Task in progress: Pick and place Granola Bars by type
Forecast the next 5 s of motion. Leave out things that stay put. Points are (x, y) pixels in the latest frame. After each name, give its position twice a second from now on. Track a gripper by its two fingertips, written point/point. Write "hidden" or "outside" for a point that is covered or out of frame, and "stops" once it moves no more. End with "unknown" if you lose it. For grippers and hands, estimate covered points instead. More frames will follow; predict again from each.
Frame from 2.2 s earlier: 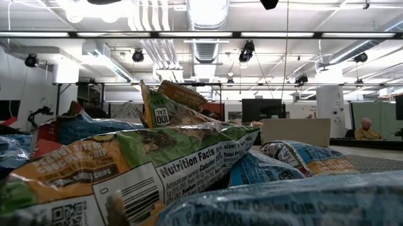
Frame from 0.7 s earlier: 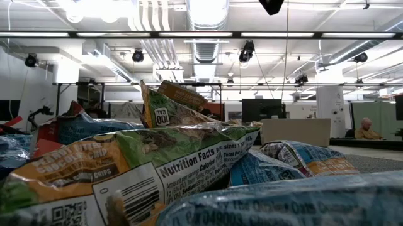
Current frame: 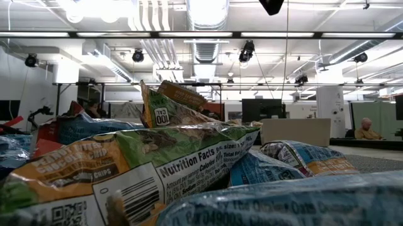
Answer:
robot's left gripper: outside outside outside outside (121, 3)/outside outside (105, 44)/(66, 44) (104, 80)/(68, 83) (97, 108)/(62, 110) (93, 129)/(58, 130) (83, 133)/(47, 132)

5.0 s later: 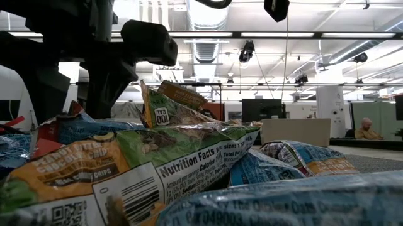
blue granola bar: (35, 147) (35, 147) (35, 147) (35, 147) (35, 147) (35, 146) (38, 138) (62, 109) (100, 82) (138, 74) (169, 58)
robot's left gripper: (83, 133)/(47, 132) (84, 132)/(46, 132) (75, 143)/(34, 143) (67, 156)/(26, 155) (66, 167)/(26, 167) (58, 167)/(36, 167) (64, 160)/(47, 160) (92, 123)/(76, 123) (109, 94)/(93, 95) (136, 89)/(125, 90) (173, 62)/(166, 63)

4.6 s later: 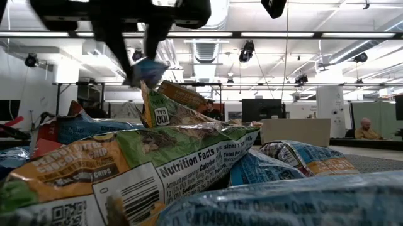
blue granola bar: (149, 72) (176, 53) (180, 58) (188, 66) (197, 75) (205, 84) (208, 103) hidden hidden hidden hidden
robot's left gripper: (148, 81)/(137, 82) (176, 58)/(170, 59) (180, 62)/(177, 63) (186, 67)/(184, 68) (192, 66)/(192, 67) (204, 86)/(204, 87) (206, 109)/(206, 109) (204, 114)/(204, 115) (198, 115)/(198, 117) (200, 102)/(200, 102) (204, 71)/(204, 71)

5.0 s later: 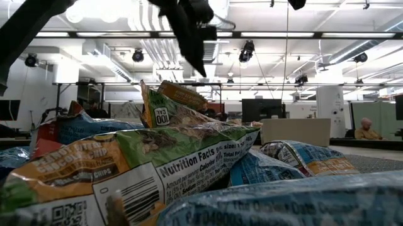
robot's left gripper: (204, 74)/(204, 74) (205, 30)/(205, 30) outside outside outside outside outside outside stops

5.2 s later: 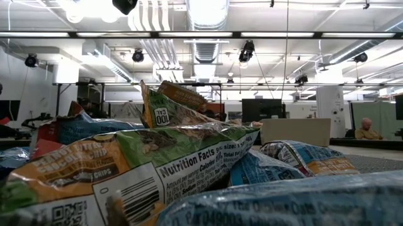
robot's right gripper: outside outside outside/(253, 3) (314, 45)/(267, 48) (319, 94)/(270, 96) (308, 105)/(263, 108) (319, 127)/(275, 131) (307, 143)/(263, 143) (297, 160)/(256, 157) (299, 166)/(261, 163) (285, 164)/(270, 163)

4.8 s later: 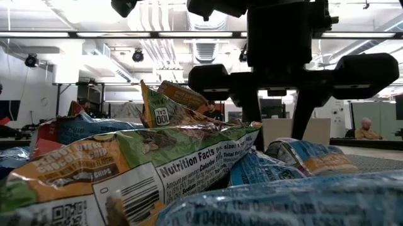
blue and orange granola bar: (310, 158) (310, 154) (301, 85) (284, 12) (289, 1) (288, 4) (282, 14) (276, 24) (271, 42) (273, 71) (286, 93)
robot's right gripper: (288, 165)/(265, 163) (291, 162)/(276, 162) (295, 101)/(283, 101) outside/(275, 0) outside outside outside (276, 22)/(276, 23) (277, 48)/(278, 48) (277, 76)/(278, 76) (292, 96)/(293, 97)

